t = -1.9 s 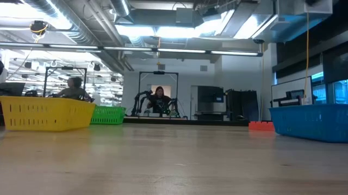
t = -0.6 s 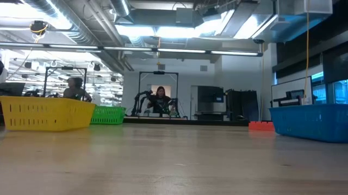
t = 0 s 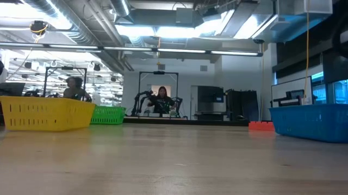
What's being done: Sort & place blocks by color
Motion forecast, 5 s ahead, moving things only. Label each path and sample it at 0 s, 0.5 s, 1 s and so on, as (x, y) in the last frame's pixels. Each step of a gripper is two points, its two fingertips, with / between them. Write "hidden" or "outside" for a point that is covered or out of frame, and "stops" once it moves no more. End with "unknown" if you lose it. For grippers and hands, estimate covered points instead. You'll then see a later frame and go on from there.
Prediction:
robot's right gripper: outside outside outside outside outside outside outside outside outside outside outside/(191, 5)

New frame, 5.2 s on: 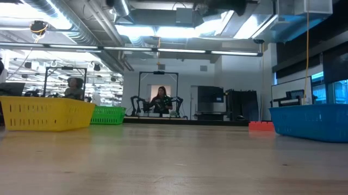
robot's left gripper: outside outside outside outside outside (125, 36)/(128, 34) (109, 90)/(112, 90) (105, 107)/(109, 107) (104, 107)/(110, 108) (125, 69)/(131, 66) outside
robot's right gripper: outside/(206, 7) outside/(218, 11) stops

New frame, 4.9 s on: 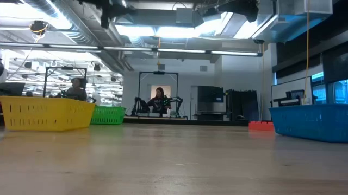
red toy block: (262, 126) (262, 126) (262, 126) (262, 126) (262, 126) (242, 107) (223, 87) (190, 38) hidden hidden hidden
robot's left gripper: (137, 11)/outside outside outside outside outside outside outside outside outside outside outside
robot's right gripper: outside/(217, 10) outside/(217, 9) outside/(219, 16) (255, 93)/(267, 94) (257, 124)/(266, 124) (263, 131)/(268, 130) (233, 102)/(237, 104) (182, 40)/(185, 48) outside outside outside

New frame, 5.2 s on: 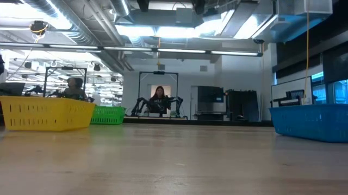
red toy block: hidden hidden hidden hidden hidden hidden hidden hidden (73, 43) (61, 71) (55, 106)
robot's left gripper: outside outside outside outside outside outside outside outside (108, 6)/outside (70, 79)/(69, 77) (73, 106)/(69, 106)
robot's right gripper: outside outside outside/(206, 11) outside/(211, 11) stops

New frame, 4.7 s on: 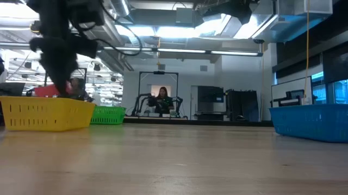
red toy block: (53, 90) (57, 116) (55, 122) stops
robot's left gripper: (67, 94)/(65, 93) (71, 114)/(67, 114) (69, 118)/(64, 119) (68, 112)/(61, 111) (112, 48)/(112, 38) outside outside stops
robot's right gripper: outside/(210, 10) outside/(210, 10) outside/(210, 10) outside/(210, 10) outside/(210, 10) outside/(210, 10) outside/(210, 10) (243, 6)/(246, 35) outside outside outside

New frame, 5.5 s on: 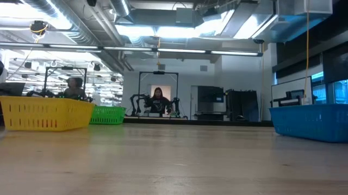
red toy block: hidden hidden (162, 1) (162, 1) (162, 1) hidden (151, 1) hidden hidden hidden (71, 56)
robot's left gripper: outside outside outside (151, 3)/outside (175, 1)/outside outside outside outside outside (107, 36)/(107, 30) (72, 80)/(72, 77)
robot's right gripper: outside outside/(240, 20) outside outside outside outside outside outside/(205, 3) outside/(215, 24) outside/(212, 17) outside/(212, 18)

